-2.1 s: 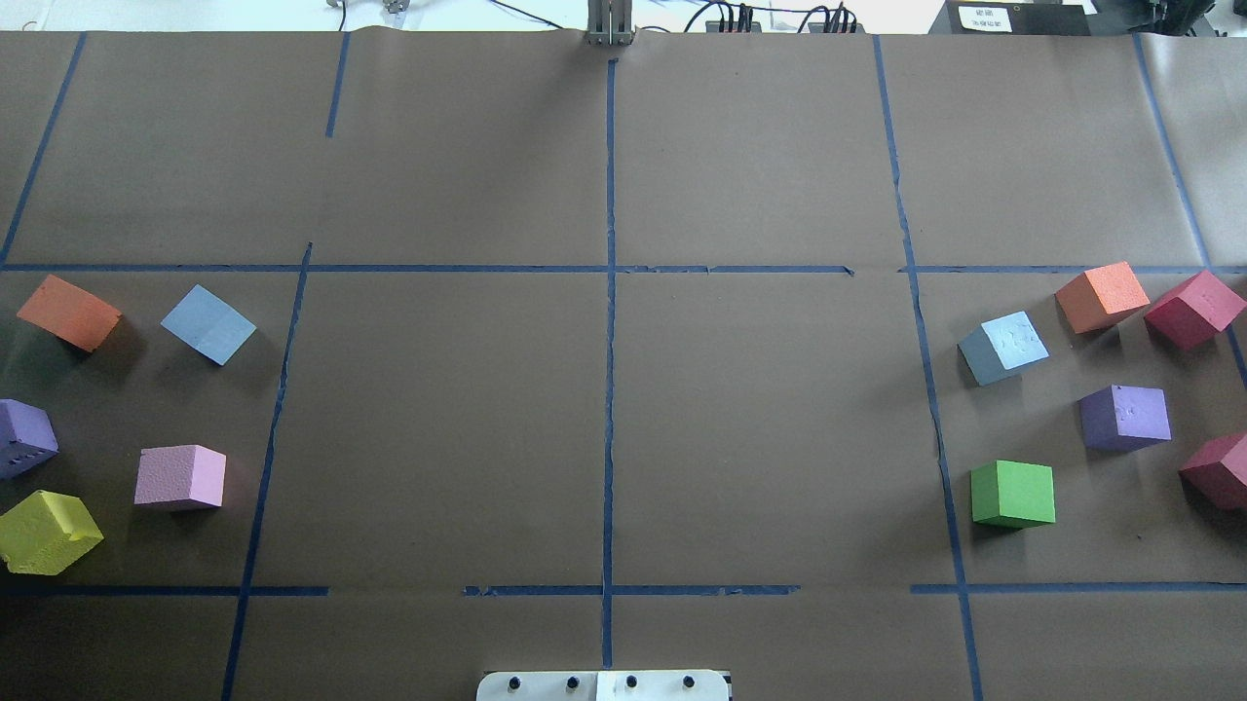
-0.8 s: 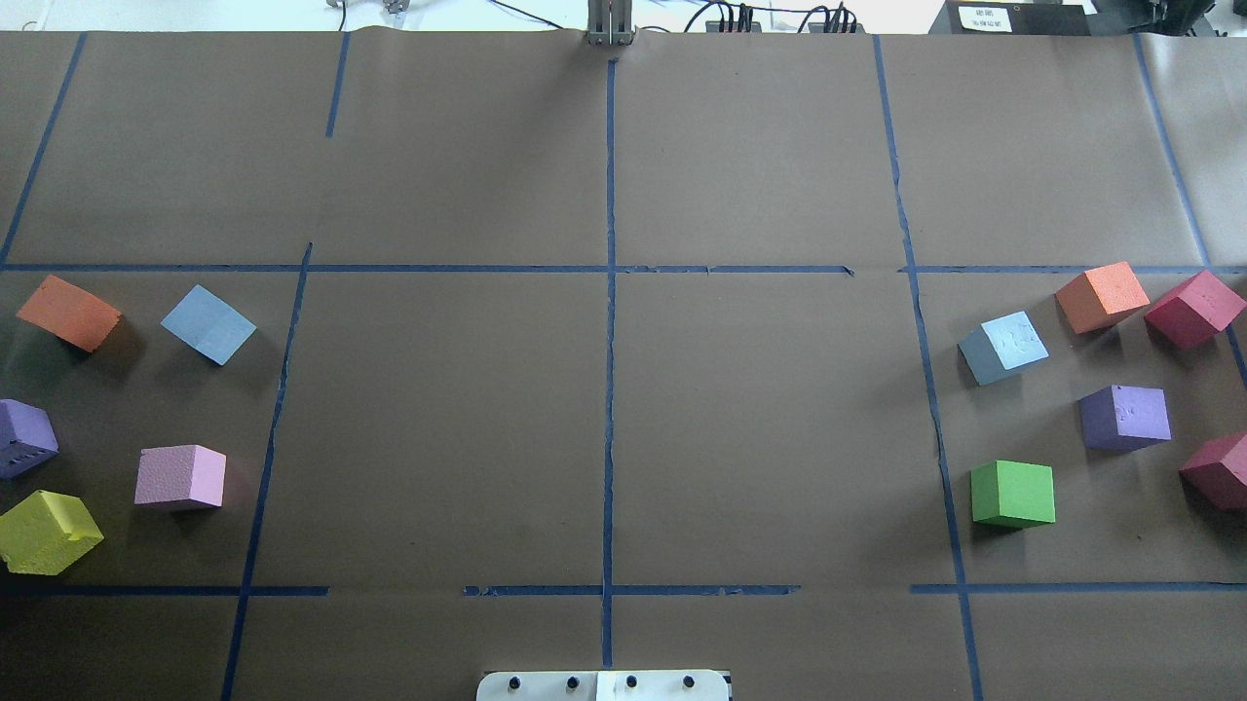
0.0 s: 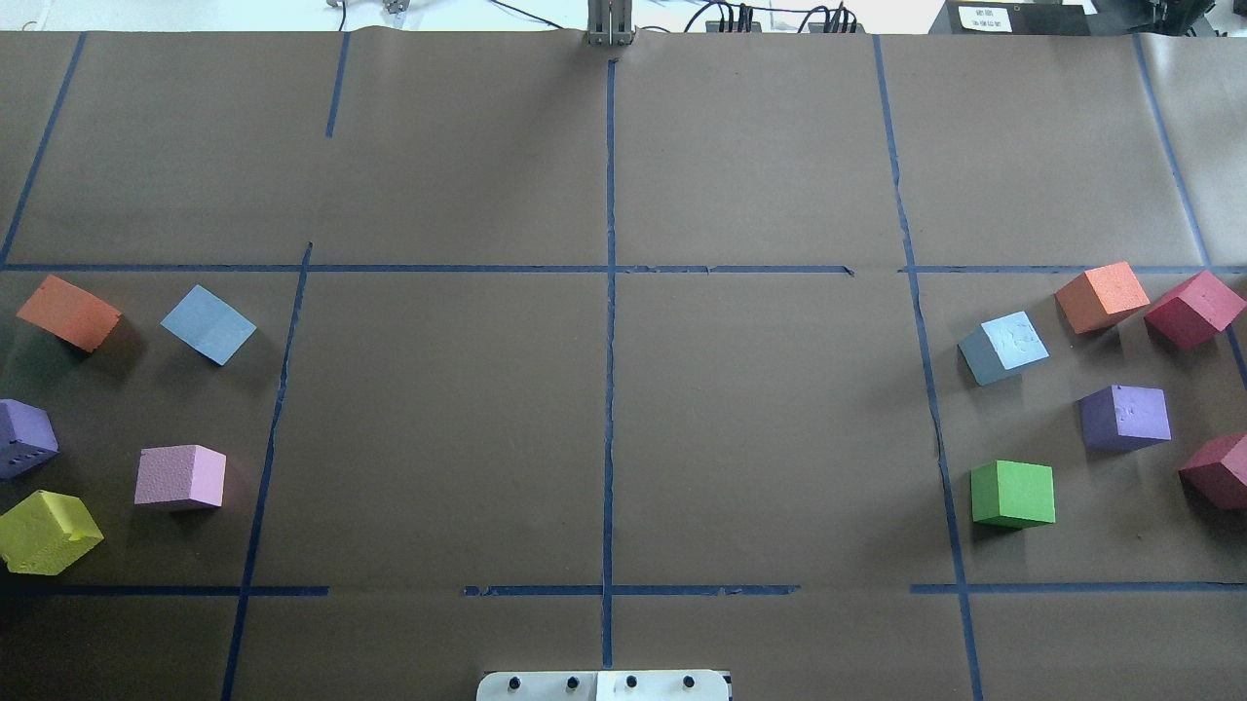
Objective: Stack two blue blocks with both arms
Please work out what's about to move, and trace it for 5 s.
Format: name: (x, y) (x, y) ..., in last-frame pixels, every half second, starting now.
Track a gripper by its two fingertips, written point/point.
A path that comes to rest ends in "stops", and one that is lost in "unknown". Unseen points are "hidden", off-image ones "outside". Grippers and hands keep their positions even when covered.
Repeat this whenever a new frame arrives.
light blue block: (1003, 349) (1003, 349) (1003, 349) (1003, 349) (1003, 349) (1003, 349) (996, 344) (911, 298) (730, 306) (630, 336) (620, 347)
robot's right gripper: outside outside (1074, 267)/(1148, 265) (988, 315)/(1060, 302) (971, 327)/(1036, 310) (964, 349)/(1026, 331) (972, 354)/(1012, 343) (875, 295)/(917, 288) (696, 295)/(740, 297) (613, 327)/(656, 331) (591, 347)/(633, 351)

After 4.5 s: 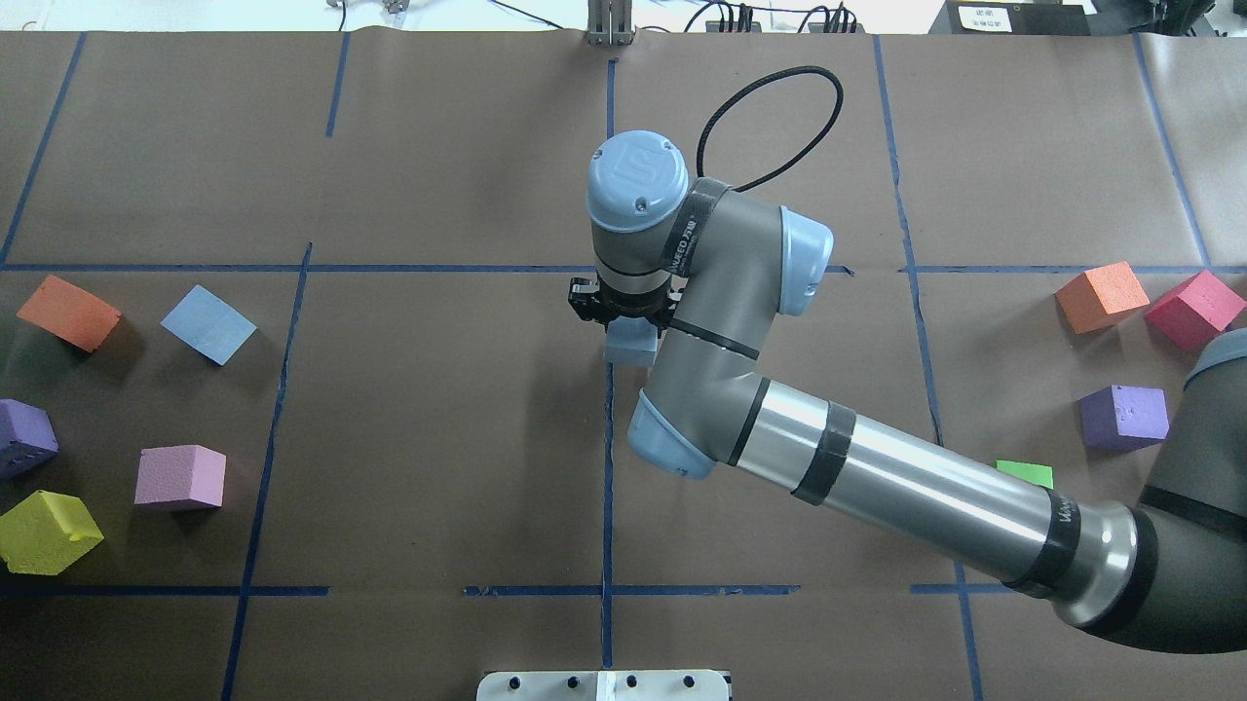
light blue block: (631, 335) (620, 346) (610, 357) stops
robot's left gripper: outside outside outside outside outside outside outside outside outside/(41, 259) (112, 277)/(170, 301) (157, 303)/(205, 342)
robot's right gripper: (617, 325)/(660, 329) (591, 346)/(633, 350) (590, 356)/(631, 358) (591, 357)/(632, 358) (593, 359)/(634, 359) (577, 366)/(643, 364) (575, 364)/(648, 362) (630, 313)/(716, 316) (771, 226)/(862, 239) (809, 229)/(899, 238) (823, 234)/(912, 239)

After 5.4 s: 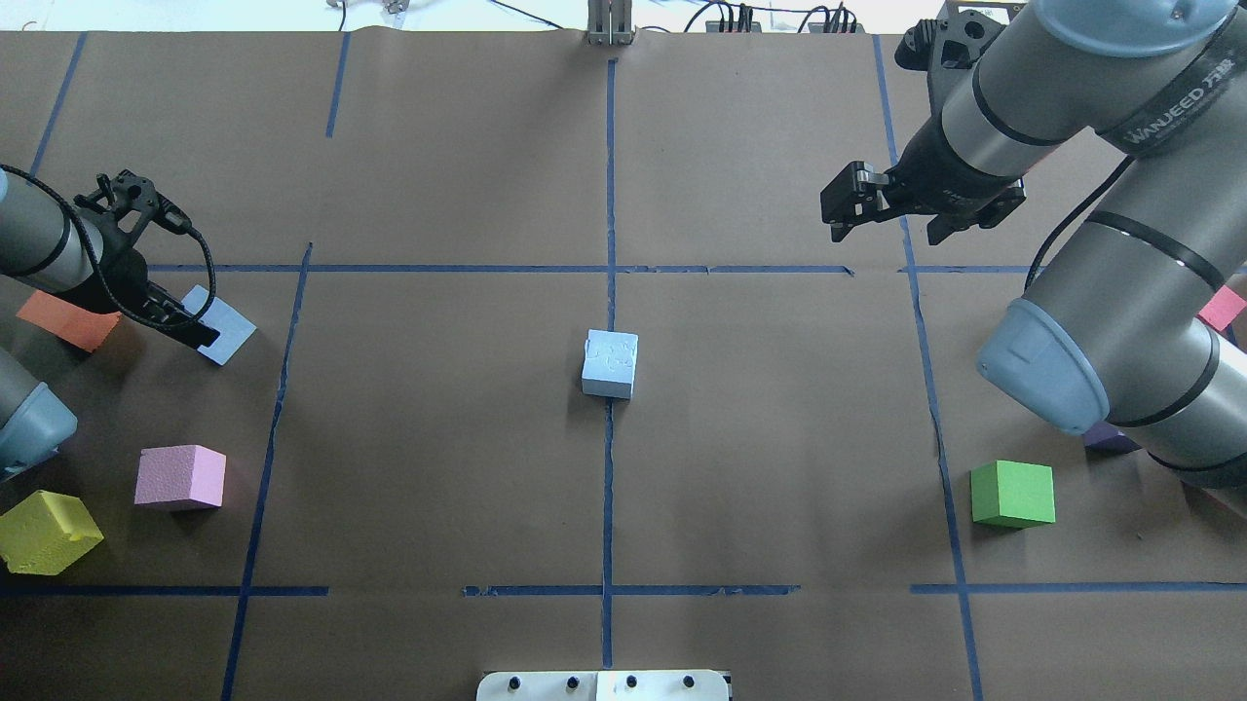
light blue block: (208, 323) (208, 323) (208, 323) (232, 310) (262, 292) (387, 310) (543, 328) (601, 332) (606, 336) stops
robot's left gripper: (166, 300)/(216, 339) (181, 285)/(231, 323) (187, 295)/(237, 333) (199, 315)/(232, 341) (246, 292)/(280, 310) (425, 316)/(467, 327) (562, 332)/(605, 340) (583, 331)/(625, 339) (589, 350)/(632, 356) stops
robot's right gripper: (837, 234)/(926, 236) (840, 236)/(927, 238) (840, 238)/(928, 240) (841, 242)/(928, 244) (857, 228)/(945, 230) (945, 211)/(1033, 207) (983, 209)/(1070, 204) stops

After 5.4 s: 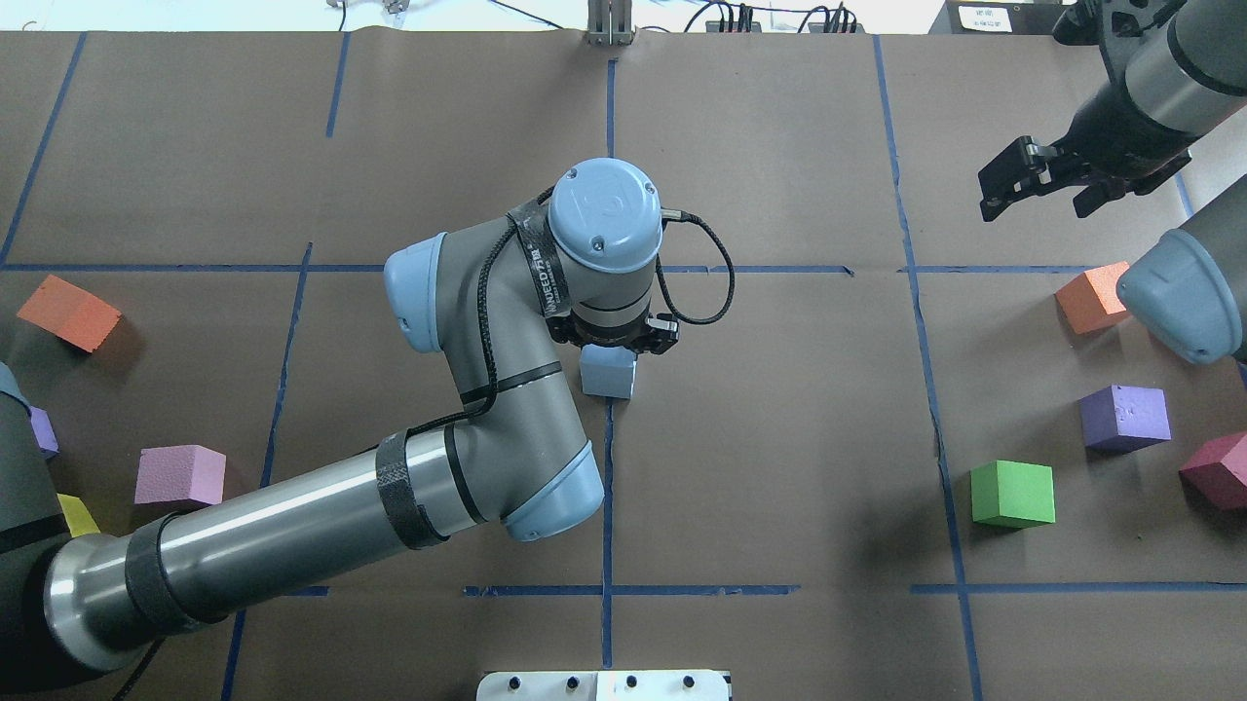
robot's left gripper: (590, 349)/(633, 354) (589, 348)/(631, 354) (588, 348)/(630, 354) (585, 342)/(644, 349) (579, 319)/(656, 328) (528, 277)/(610, 287) (323, 219)/(400, 239) (26, 196)/(98, 226) outside outside outside
robot's right gripper: (987, 214)/(1074, 210) (988, 215)/(1075, 211) (988, 215)/(1075, 211) (988, 215)/(1075, 212) (988, 215)/(1075, 211) (998, 215)/(1085, 210) (1104, 210)/(1190, 198) outside outside outside outside

